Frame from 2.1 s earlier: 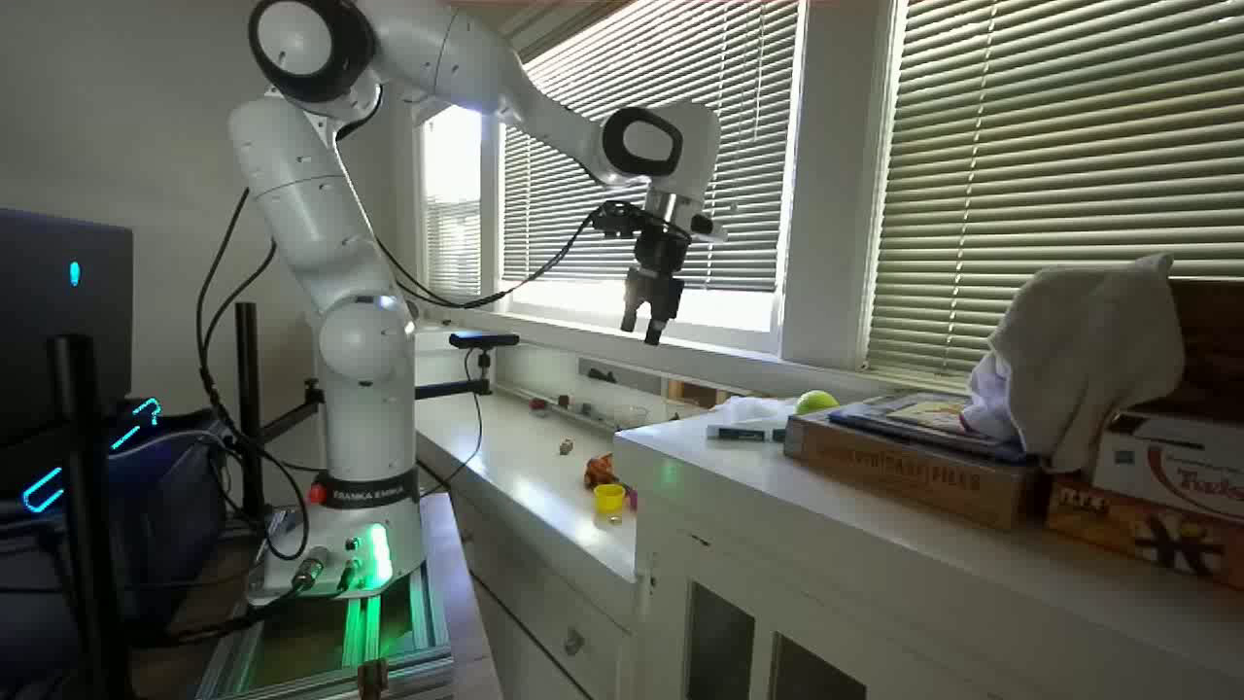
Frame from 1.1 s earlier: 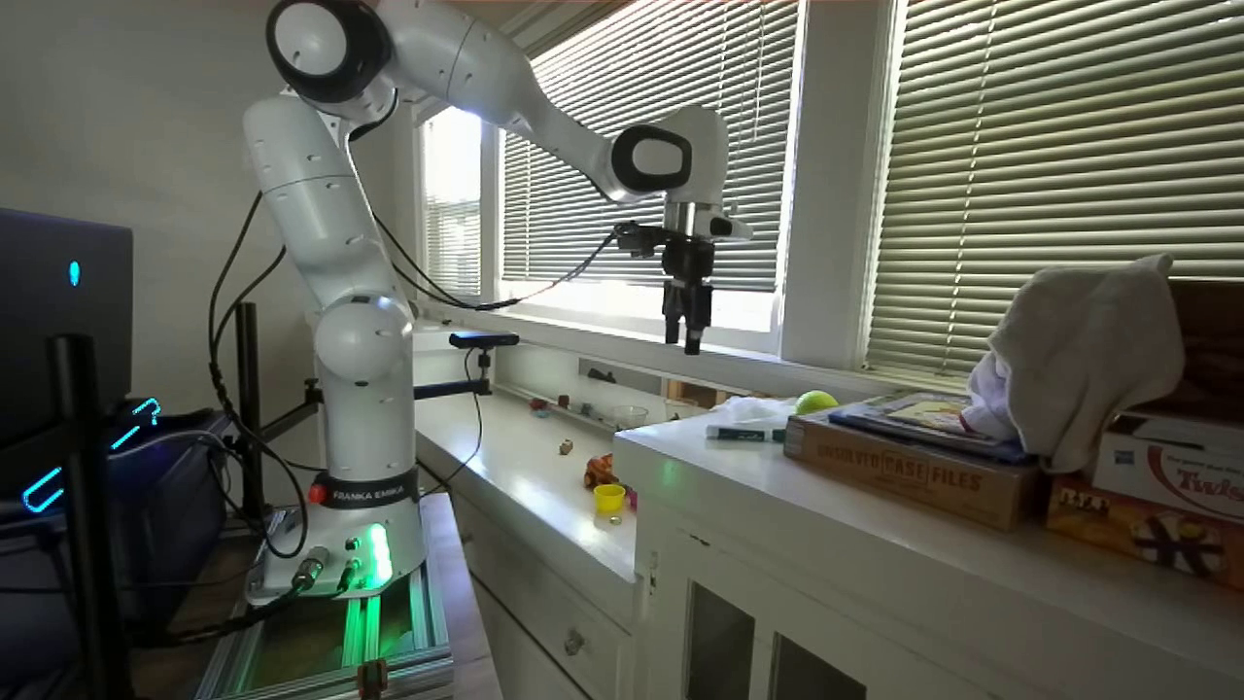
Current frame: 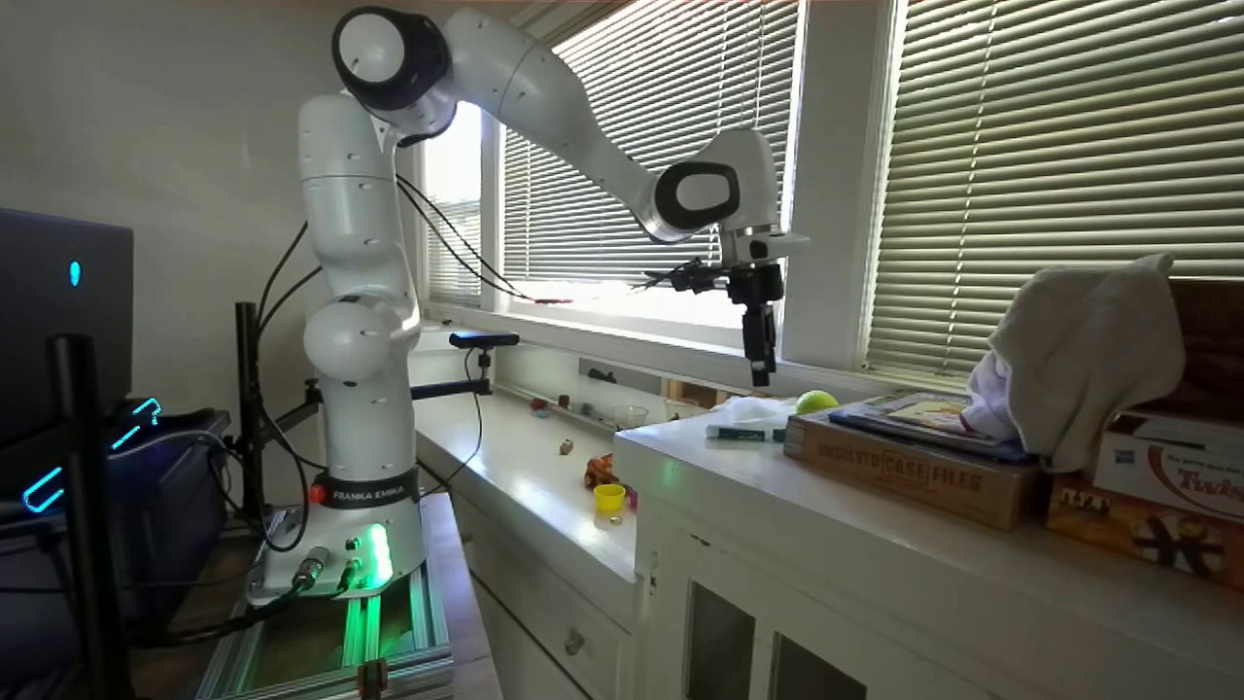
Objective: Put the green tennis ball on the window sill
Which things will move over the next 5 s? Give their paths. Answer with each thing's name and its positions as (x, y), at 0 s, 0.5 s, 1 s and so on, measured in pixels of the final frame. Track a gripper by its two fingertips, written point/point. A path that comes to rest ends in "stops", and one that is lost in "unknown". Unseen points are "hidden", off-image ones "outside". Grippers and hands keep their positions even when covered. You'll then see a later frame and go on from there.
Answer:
green tennis ball: (816, 410) (816, 410) (816, 410) (816, 410) (816, 409) (816, 400) (816, 391) (778, 364) (741, 336) (725, 346) (716, 349)
gripper: (763, 383)/(769, 372) (788, 379)/(794, 366) (788, 390)/(794, 378) (802, 405)/(806, 390) (813, 414)/(816, 398) (820, 419)/(822, 407) (821, 397)/(823, 386) (785, 347)/(782, 335) (749, 344)/(738, 333) (725, 357)/(710, 347) (729, 356)/(710, 348)

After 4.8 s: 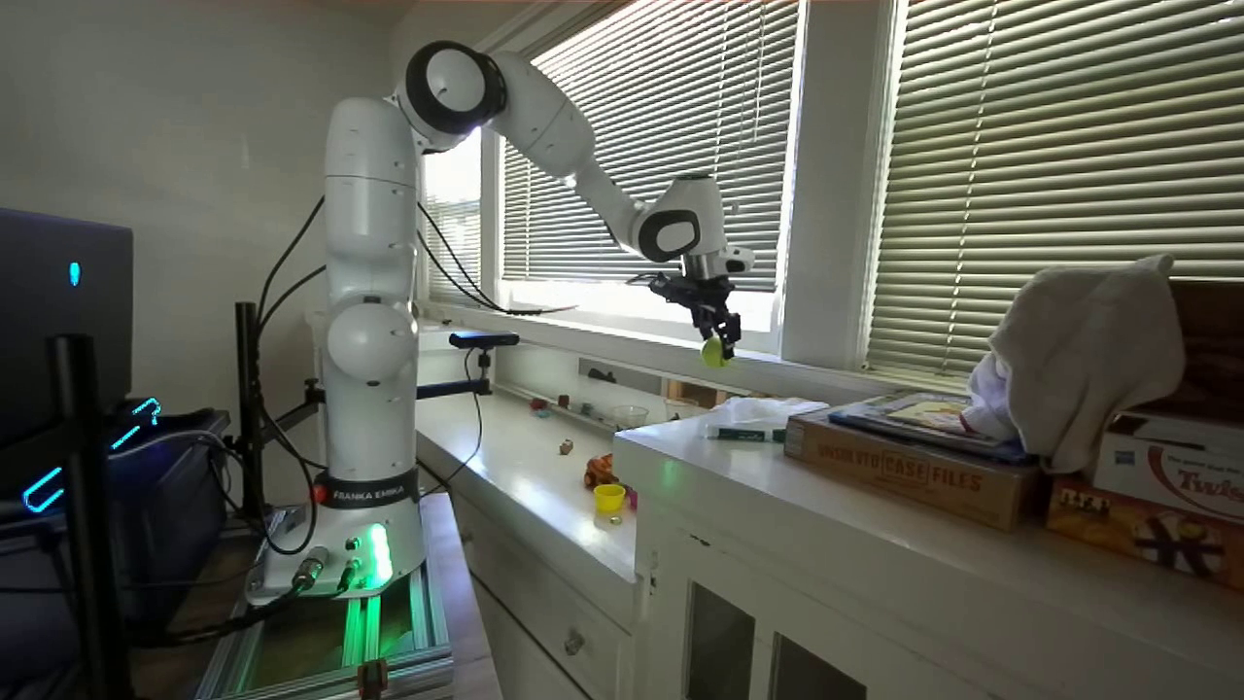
green tennis ball: (715, 352) (719, 345) (728, 340) (733, 338) stops
gripper: (728, 357)/(711, 348) (731, 348)/(712, 341) (741, 343)/(722, 336) (746, 341)/(727, 335) (749, 340)/(729, 334) (750, 341)/(728, 335) (752, 350)/(724, 342) (746, 342)/(716, 336) (725, 318)/(697, 315) (691, 302)/(667, 301) (685, 298)/(661, 298)

